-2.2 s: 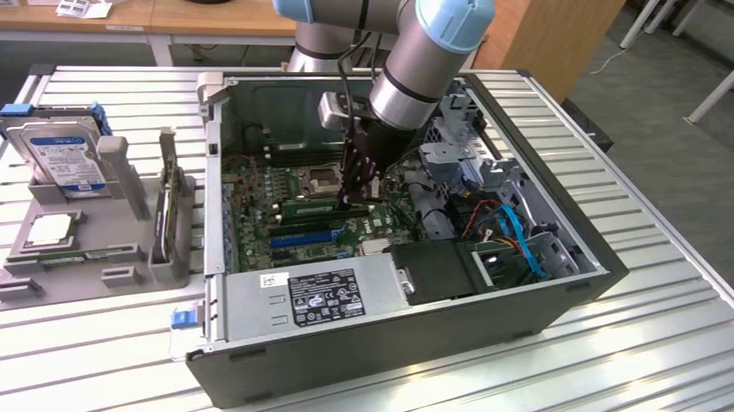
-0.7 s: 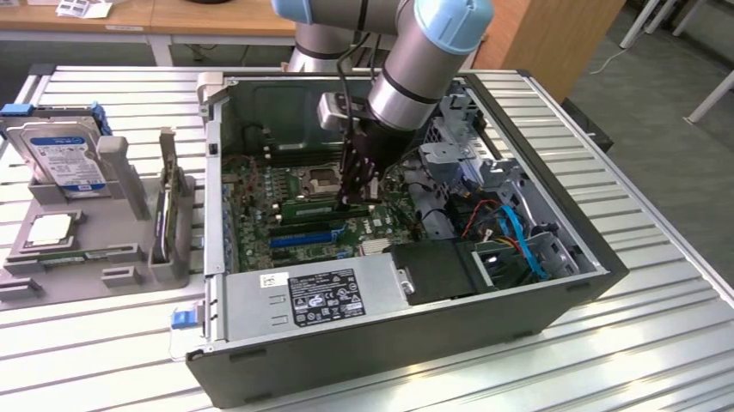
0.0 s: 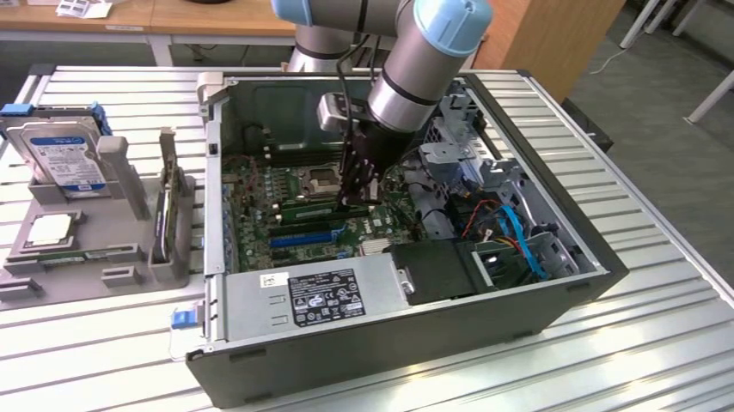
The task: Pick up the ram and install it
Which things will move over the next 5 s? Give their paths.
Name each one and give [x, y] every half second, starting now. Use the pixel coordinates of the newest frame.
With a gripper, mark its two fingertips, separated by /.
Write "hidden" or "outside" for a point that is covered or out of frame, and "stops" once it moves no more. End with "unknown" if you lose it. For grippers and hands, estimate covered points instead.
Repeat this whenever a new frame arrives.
green RAM stick: [325, 209] [325, 209] [324, 209] [324, 207] [321, 206] [317, 204] [312, 202] [311, 201] [314, 201] [317, 201] [320, 201]
gripper: [339, 207]/[340, 209] [339, 207]/[340, 209] [339, 205]/[340, 207] [340, 203]/[340, 205] [339, 203]/[340, 205] [332, 201]/[332, 203] [324, 199]/[324, 201] [325, 199]/[326, 201] [330, 199]/[330, 202] [335, 199]/[335, 201] [337, 199]/[338, 201]

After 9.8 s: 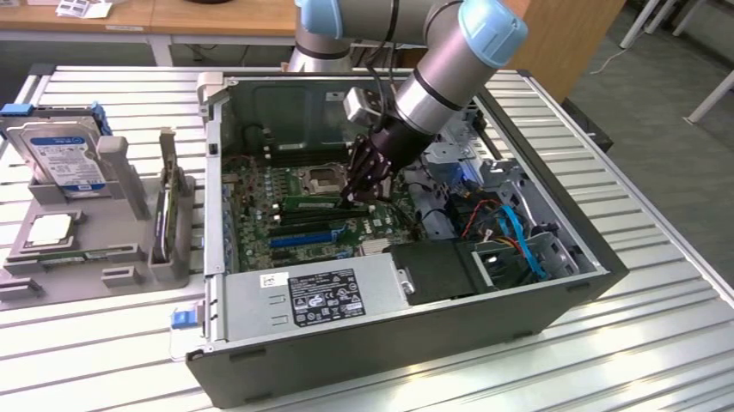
gripper: [343, 203]/[343, 205] [343, 203]/[343, 206] [342, 200]/[344, 209] [342, 200]/[344, 209] [342, 200]/[344, 209] [343, 192]/[345, 201] [341, 191]/[343, 200] [329, 193]/[330, 202] [319, 194]/[320, 204] [319, 196]/[320, 205] [326, 198]/[328, 207]

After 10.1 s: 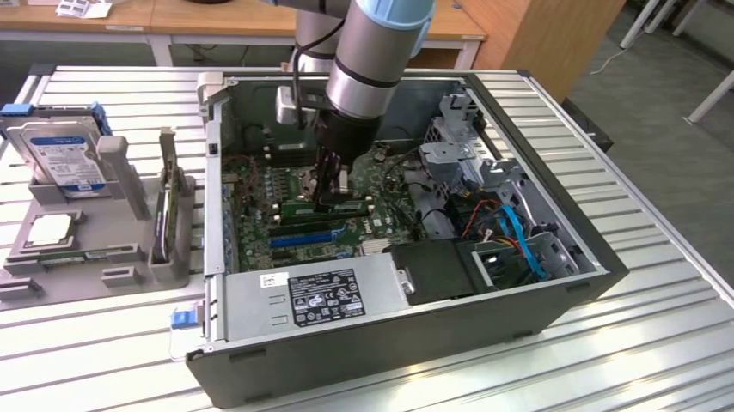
green RAM stick: [325, 207] [325, 207] [325, 207] [325, 207] [325, 205] [325, 204] [325, 202] [326, 199] [327, 196] stops
gripper: [318, 201]/[320, 210] [319, 201]/[320, 210] [319, 203]/[320, 212] [319, 203]/[320, 212] [319, 206]/[319, 208] [319, 207]/[319, 208] [320, 200]/[320, 201] [321, 191]/[321, 192] [321, 190]/[321, 191] [327, 191]/[327, 192] [332, 191]/[332, 192]

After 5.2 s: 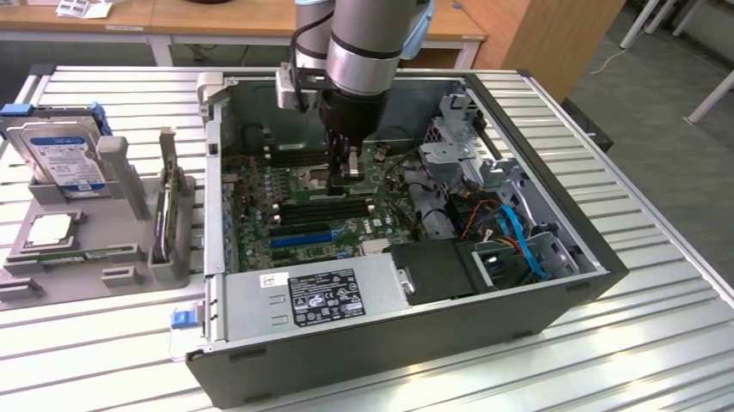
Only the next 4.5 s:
green RAM stick: [334, 193] [327, 194] [319, 196] [319, 196] [319, 197] [319, 199] [319, 200] stops
gripper: [333, 191]/[333, 192] [331, 191]/[332, 192] [317, 193]/[317, 194] [316, 194]/[316, 195] [317, 194]/[317, 195] [317, 198]/[317, 199] stops

